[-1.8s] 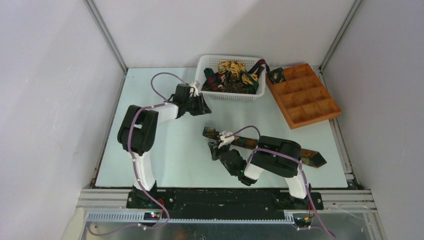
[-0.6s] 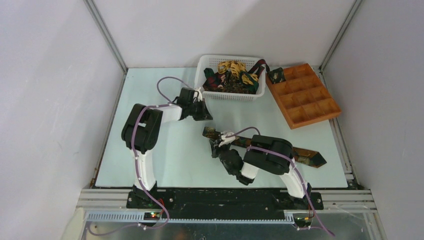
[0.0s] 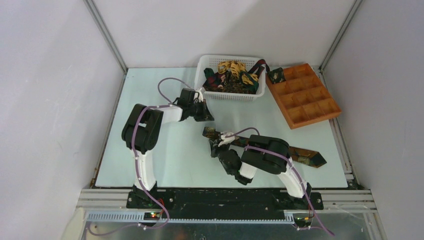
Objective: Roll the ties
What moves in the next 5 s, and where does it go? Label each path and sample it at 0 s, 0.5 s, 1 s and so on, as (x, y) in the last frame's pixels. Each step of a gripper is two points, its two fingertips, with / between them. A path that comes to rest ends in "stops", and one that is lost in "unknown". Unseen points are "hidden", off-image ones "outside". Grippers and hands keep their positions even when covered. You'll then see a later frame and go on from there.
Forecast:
robot's right gripper: (210, 139)/(210, 139) (209, 137)/(209, 137) (208, 135)/(208, 135) (210, 134)/(210, 134) (210, 134)/(210, 134) (210, 135)/(210, 135) (210, 134)/(210, 134) (211, 131)/(211, 131) (210, 131)/(210, 131) (209, 129)/(209, 129) (211, 136)/(211, 136)

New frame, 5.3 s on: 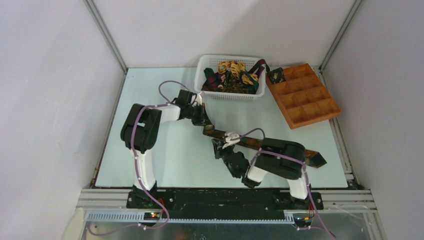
robot's left gripper: (212, 125)/(212, 125) (212, 125)/(212, 125) (212, 125)/(212, 125) (212, 125)/(212, 125) (212, 125)/(212, 125) (212, 125)/(212, 125) (212, 125)/(212, 125) (210, 123)/(213, 122) (207, 119)/(211, 119) stops
robot's right gripper: (213, 138)/(213, 138) (215, 124)/(226, 124) (210, 127)/(221, 128) (207, 129)/(216, 130) (207, 129)/(216, 130) (206, 127)/(214, 127) (209, 127)/(212, 127) (210, 127)/(212, 128) (212, 130)/(214, 131) (210, 129)/(212, 130) (211, 130)/(217, 133)

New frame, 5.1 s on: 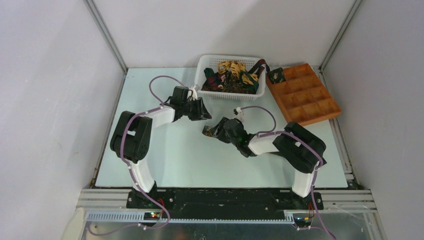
robot's left gripper: (207, 118)/(211, 117) (207, 118)/(211, 117) (206, 118)/(211, 117) (203, 126)/(211, 124) (203, 132)/(211, 130) (205, 131)/(213, 129) (206, 131)/(214, 129) (202, 124)/(209, 123) (190, 122)/(198, 120) (176, 125)/(189, 121) (175, 125)/(188, 121)
robot's right gripper: (211, 130)/(217, 133) (215, 130)/(220, 132) (217, 133)/(220, 133) (217, 132)/(221, 134) (218, 132)/(220, 133) (218, 132)/(220, 133) (218, 132)/(220, 133) (217, 131)/(223, 133) (214, 123)/(229, 118) (210, 135)/(220, 122) (206, 139)/(214, 125)

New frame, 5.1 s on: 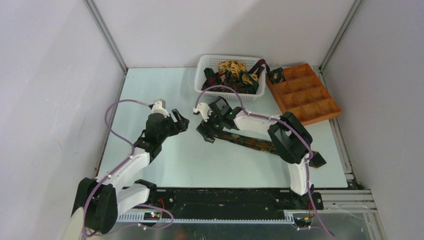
robot's left gripper: (175, 124)/(188, 120) (175, 124)/(188, 120) (175, 123)/(188, 120) (176, 124)/(188, 120) (176, 124)/(188, 120) (177, 121)/(191, 116) (188, 121)/(201, 118) (195, 121)/(207, 119) (200, 124)/(211, 122) (204, 127)/(213, 126) (206, 129)/(215, 128)
robot's right gripper: (206, 139)/(214, 126) (207, 137)/(213, 125) (208, 135)/(212, 127) (208, 132)/(211, 128) (205, 136)/(214, 124) (213, 118)/(222, 117) (216, 127)/(219, 128) (214, 129)/(217, 129) (216, 130)/(218, 130) stops

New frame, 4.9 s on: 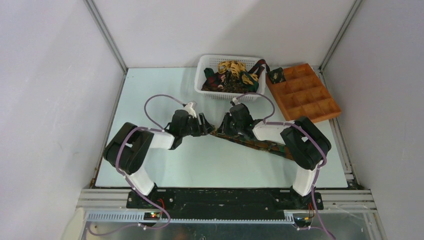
dark patterned tie: (265, 146) (265, 146) (265, 146) (264, 145) (260, 143) (256, 142) (253, 141) stops
robot's left gripper: (206, 129)/(215, 128) (209, 130)/(214, 129) (211, 129)/(216, 129) (206, 125)/(212, 125) (199, 122)/(204, 123) (195, 123)/(200, 124) (196, 123)/(201, 125) (199, 124)/(203, 126) (200, 126)/(204, 128) (200, 128)/(207, 132) (201, 127)/(210, 132)
robot's right gripper: (218, 131)/(220, 132) (218, 131)/(220, 131) (218, 131)/(222, 132) (231, 118)/(238, 119) (242, 124)/(250, 125) stops

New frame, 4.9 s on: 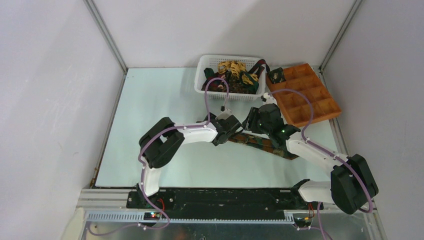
robot's left gripper: (200, 127)/(210, 132) (204, 128)/(212, 133) (205, 126)/(216, 131) (203, 121)/(215, 125) (182, 119)/(194, 116) (186, 119)/(198, 115) (188, 121)/(199, 118) (191, 123)/(201, 120) (194, 127)/(203, 124) (199, 126)/(207, 124) (202, 127)/(208, 125)
robot's right gripper: (243, 123)/(251, 125) (243, 124)/(251, 125) (243, 123)/(251, 125) (242, 123)/(250, 124) (220, 128)/(226, 129) (204, 126)/(209, 126) (206, 126)/(210, 127) (208, 129)/(211, 129) stops

